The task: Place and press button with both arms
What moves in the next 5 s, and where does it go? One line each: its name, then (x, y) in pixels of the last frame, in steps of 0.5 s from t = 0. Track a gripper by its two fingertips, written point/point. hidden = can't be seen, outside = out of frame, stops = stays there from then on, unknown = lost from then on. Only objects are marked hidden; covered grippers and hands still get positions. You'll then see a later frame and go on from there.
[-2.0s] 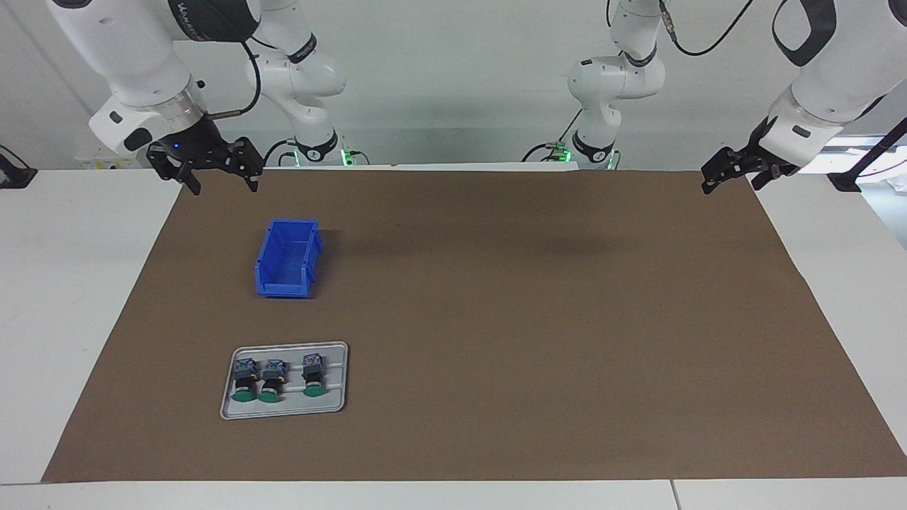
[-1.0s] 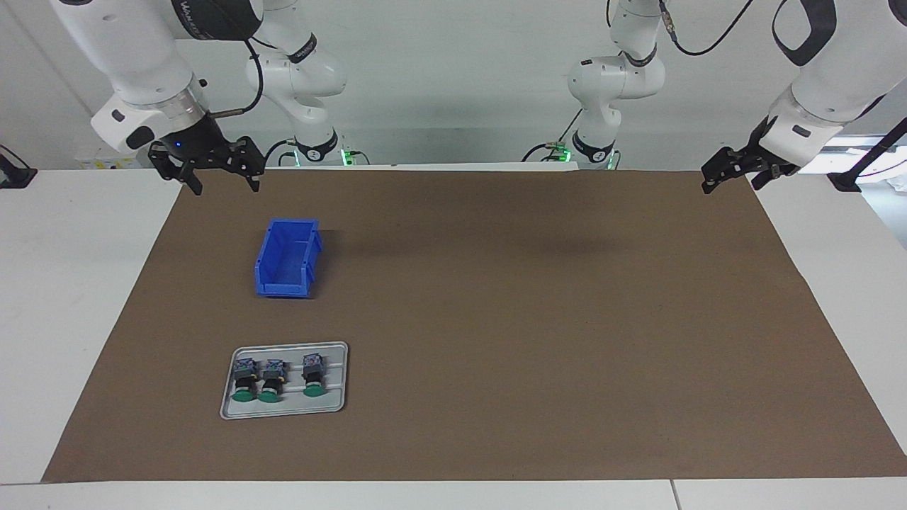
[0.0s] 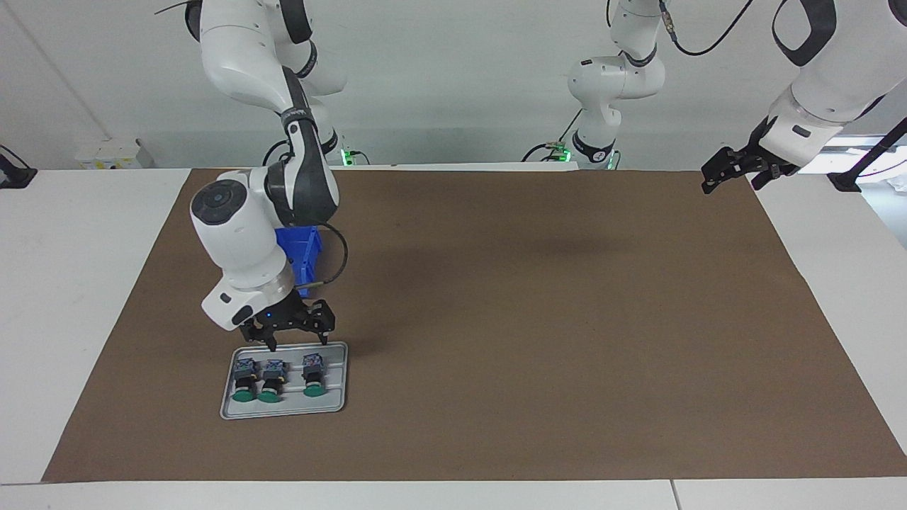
green push button: (313, 374) (313, 374) (313, 374) (313, 374) (329, 324) (416, 273) (466, 262) (480, 265) (485, 268) (490, 272) (493, 273)
robot's right gripper: (277, 351)/(323, 345) (294, 376)/(328, 372) (296, 378)/(329, 373) (302, 378)/(321, 375) (308, 328)/(328, 326) (414, 266)/(432, 272) (460, 256)/(472, 267) (486, 256)/(491, 270) (494, 263)/(497, 277) (494, 266)/(496, 282) (483, 255)/(490, 287)

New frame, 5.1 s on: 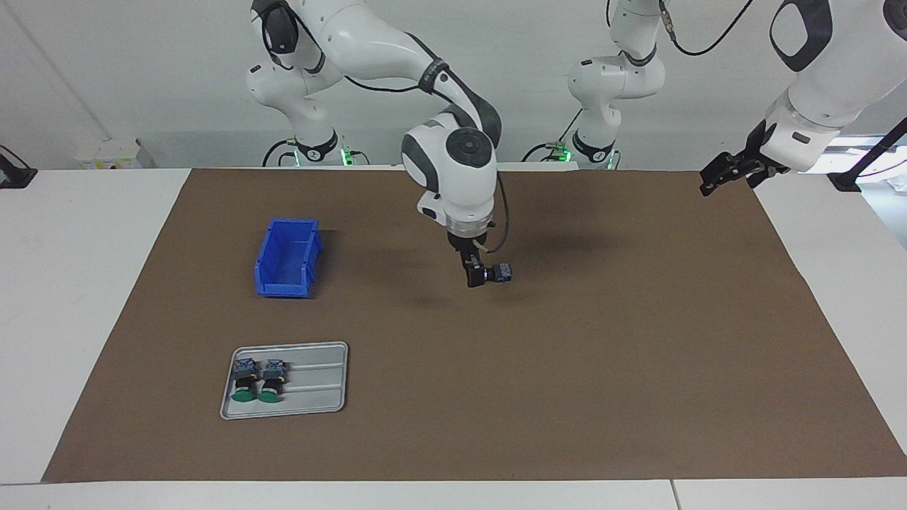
robot's left gripper: (708, 191)/(752, 182) (655, 207)/(688, 184) (591, 234)/(607, 203) (521, 266)/(527, 232) (501, 289)/(501, 255) (491, 287)/(490, 255) (488, 282)/(487, 261) (488, 279)/(487, 267) (498, 279)/(497, 267) (488, 285)/(486, 272) (484, 287)/(480, 274)
robot's right gripper: (463, 252)/(474, 285) (352, 236)/(382, 264) (250, 199)/(293, 214) (211, 179)/(260, 184) (195, 186)/(245, 188) (192, 189)/(243, 187) (182, 190)/(234, 188) stops

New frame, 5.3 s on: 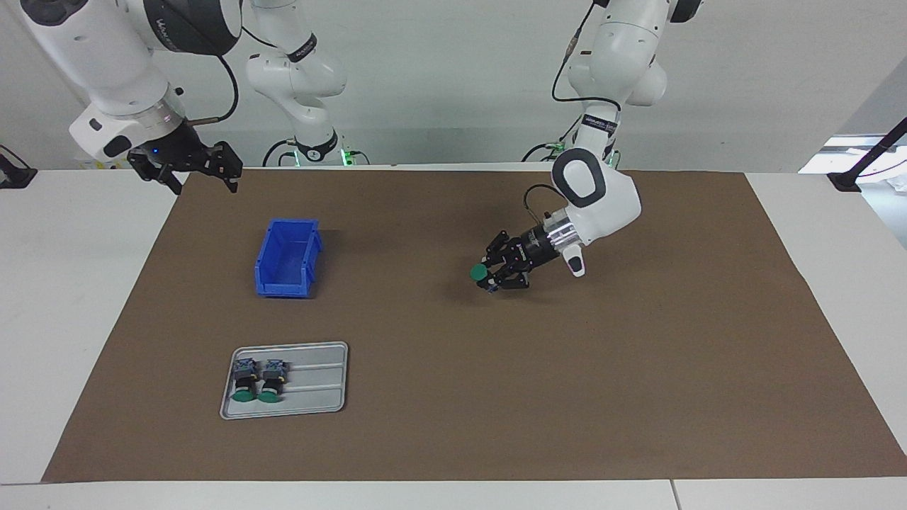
robot's left gripper: (482, 285)/(478, 273) (481, 278)/(477, 267) (492, 277)/(487, 266) (491, 278)/(486, 267) (483, 275)/(479, 265) (486, 276)/(480, 263) (499, 285)/(486, 259) (507, 279)/(492, 253) (514, 270)/(504, 248) (513, 265)/(505, 246) (511, 261)/(509, 245)

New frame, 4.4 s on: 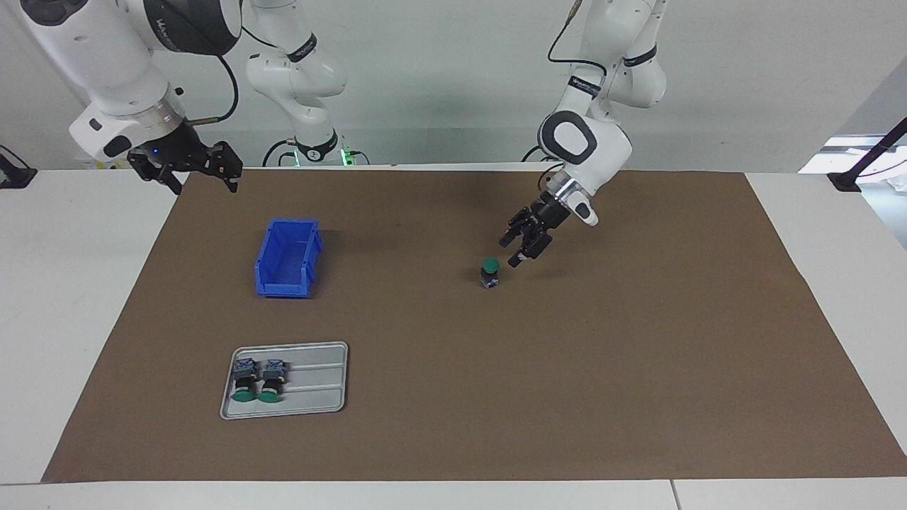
robot's left gripper: (514, 265)/(505, 246) (511, 261)/(508, 245) (511, 258)/(516, 246) (512, 256)/(526, 247) (518, 248)/(540, 238) (510, 258)/(515, 256) (498, 262)/(500, 262) (495, 263)/(496, 262) (491, 266)/(493, 265) (491, 267)/(493, 266) (503, 256)/(508, 254)

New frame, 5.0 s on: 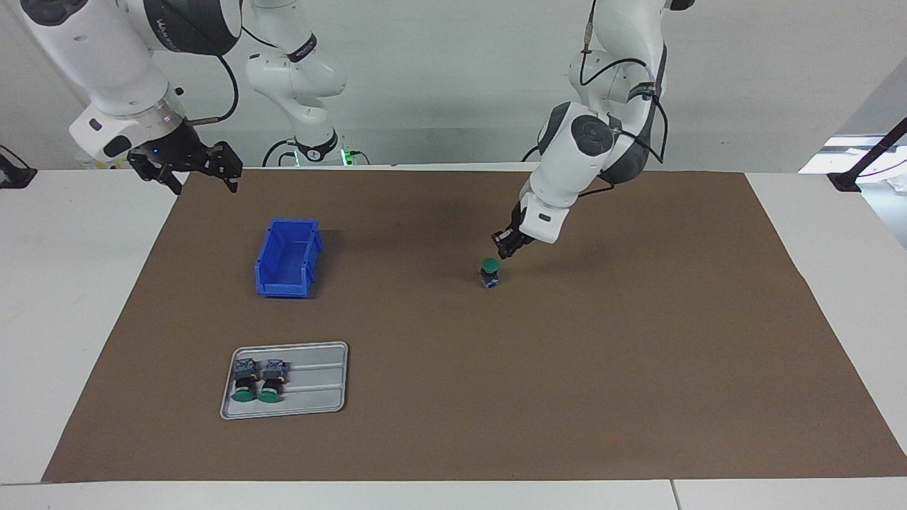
green push button: (489, 272) (489, 272) (489, 272) (489, 272) (489, 272) (489, 272) (489, 272) (489, 272) (489, 272) (490, 270) (445, 273)
robot's left gripper: (503, 257)/(508, 254) (562, 259)/(586, 244) (663, 237)/(695, 219) (710, 203)/(745, 184) (734, 193)/(777, 177) (722, 197)/(767, 185) (705, 206)/(748, 196) (697, 200)/(739, 192) (701, 200)/(744, 191) stops
robot's right gripper: (181, 190)/(233, 188) (181, 190)/(233, 188) (181, 190)/(233, 188) (181, 190)/(233, 188) (181, 190)/(233, 188) (214, 192)/(265, 187) (387, 203)/(434, 201) (477, 244)/(516, 239) (480, 276)/(515, 268) (484, 276)/(498, 273) (419, 279)/(435, 277)

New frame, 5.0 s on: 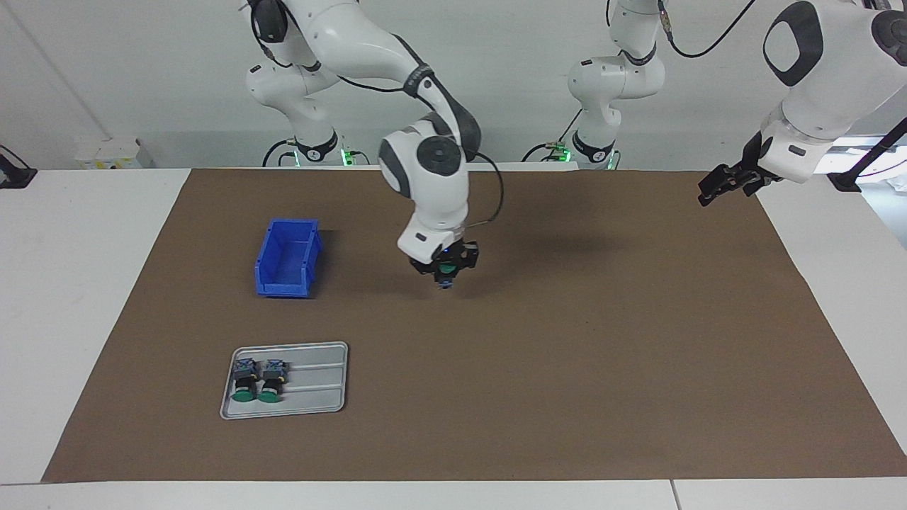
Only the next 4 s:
green push button: (446, 273) (287, 246) (282, 256) (281, 261) (285, 264) (291, 265) stops
robot's right gripper: (420, 280)/(436, 277) (283, 249)/(300, 248) (273, 257)/(289, 257) (280, 263)/(295, 262) (280, 263)/(297, 262) (277, 262)/(300, 262) (268, 260)/(302, 258) (247, 232)/(289, 230) (215, 179)/(264, 176)

